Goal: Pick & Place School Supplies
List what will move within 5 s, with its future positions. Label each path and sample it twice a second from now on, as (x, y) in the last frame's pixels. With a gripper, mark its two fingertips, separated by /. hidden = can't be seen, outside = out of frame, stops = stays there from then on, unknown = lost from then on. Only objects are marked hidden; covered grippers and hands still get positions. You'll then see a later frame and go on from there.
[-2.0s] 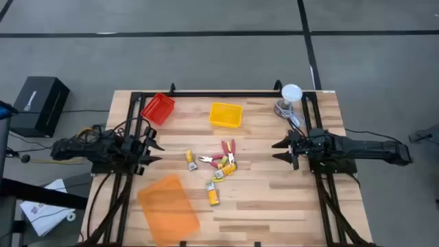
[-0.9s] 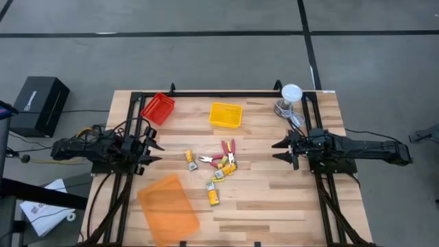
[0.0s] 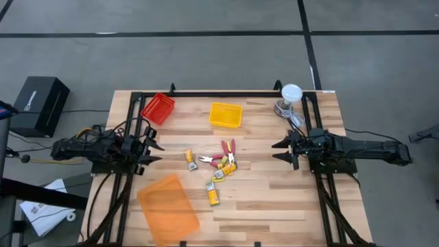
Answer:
robot's left gripper: (165, 151)/(162, 158) (165, 151)/(162, 158) (158, 144)/(156, 152) (162, 138)/(159, 144) (167, 131)/(166, 136) (164, 124)/(161, 127) (170, 107)/(168, 113) (199, 139)/(200, 145) (195, 153)/(192, 159) (191, 157)/(188, 162) (193, 156)/(186, 164)
robot's right gripper: (272, 155)/(271, 147) (272, 155)/(271, 147) (272, 155)/(271, 147) (271, 153)/(271, 143) (272, 156)/(270, 145) (287, 122)/(285, 115) (277, 100)/(276, 96) (250, 88)/(251, 80) (254, 81)/(255, 71) (252, 87)/(252, 77) (252, 89)/(252, 79)

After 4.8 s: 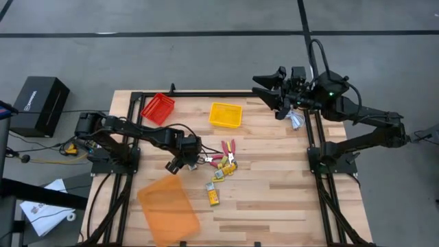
small yellow tube with silver end: (191, 160) hidden hidden hidden (168, 187) (164, 203) stops
robot's left gripper: (192, 156)/(187, 164) (192, 156)/(186, 163) (191, 153)/(190, 155) (187, 154)/(187, 157) (164, 194)/(163, 197) (160, 204)/(160, 211) (166, 197)/(167, 205) (191, 160)/(190, 166) (210, 170)/(206, 177) (213, 181)/(207, 186) (216, 182)/(207, 189)

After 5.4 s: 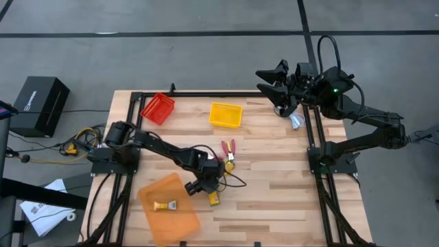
yellow tube with white label: (213, 194) (213, 195) (218, 186) (199, 191) (174, 201) (171, 199) stops
robot's left gripper: (215, 185)/(207, 191) (212, 187)/(208, 190) (216, 178)/(214, 180) (196, 172)/(194, 175) (168, 193)/(165, 195) (165, 195)/(159, 204) (168, 190)/(163, 200) (204, 151)/(205, 158) (224, 158)/(226, 164) (223, 165)/(225, 171) (222, 169)/(225, 175)
robot's right gripper: (257, 84)/(256, 73) (257, 85)/(256, 73) (258, 79)/(257, 68) (259, 78)/(258, 67) (260, 79)/(259, 68) (260, 80)/(259, 68) (263, 77)/(261, 65) (266, 72)/(265, 60) stops

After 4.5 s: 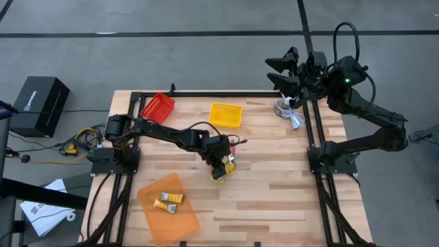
yellow tube with green cap: (225, 171) (226, 171) (227, 171) (230, 168) (205, 175) (181, 189) (165, 207) (164, 215) (166, 217) (167, 219) (168, 220)
robot's left gripper: (223, 165)/(225, 171) (222, 169)/(225, 175) (227, 174)/(228, 176) (230, 168)/(230, 169) (211, 167)/(211, 167) (174, 193)/(174, 194) (161, 201)/(160, 203) (160, 198)/(159, 204) (191, 160)/(191, 165) (201, 126)/(203, 130) (197, 113)/(200, 117)
robot's right gripper: (268, 74)/(265, 61) (268, 74)/(265, 61) (268, 74)/(265, 61) (268, 73)/(266, 61) (270, 74)/(267, 60) (271, 74)/(268, 60) (270, 73)/(268, 60) (270, 73)/(268, 60) (251, 86)/(250, 74) (232, 111)/(233, 101) (231, 139)/(231, 130)

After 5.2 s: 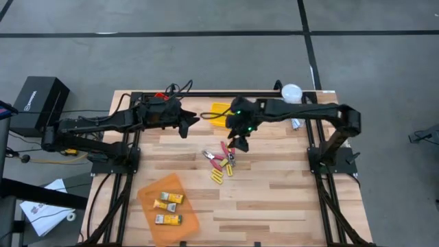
red-handled pliers: (229, 152) (229, 152) (229, 152) (229, 152) (229, 152) (229, 152) (229, 152) (229, 149) (229, 141) (229, 133) (229, 121)
robot's right gripper: (228, 147)/(228, 139) (215, 152)/(217, 147) (220, 144)/(225, 140) (230, 143)/(236, 140) (232, 146)/(238, 142) (231, 145)/(237, 142) (231, 145)/(236, 142) (231, 148)/(235, 146) (229, 144)/(230, 143) (228, 132)/(229, 131) (229, 106)/(230, 106)

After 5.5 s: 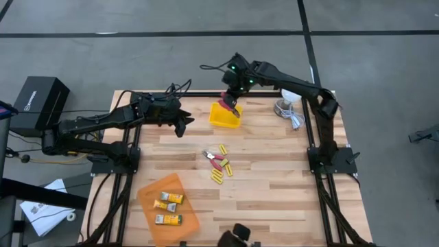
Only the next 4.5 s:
red-handled pliers: (229, 106) (227, 108) (225, 110) (223, 110) (221, 109) (216, 108) (216, 111) stops
robot's right gripper: (224, 98)/(225, 97) (217, 100)/(217, 99) (220, 103)/(220, 102) (221, 103)/(222, 102) (220, 102)/(221, 101) (219, 103)/(220, 100) (220, 104)/(220, 101) (215, 109)/(216, 106) (210, 118)/(211, 116) (216, 111)/(219, 108)

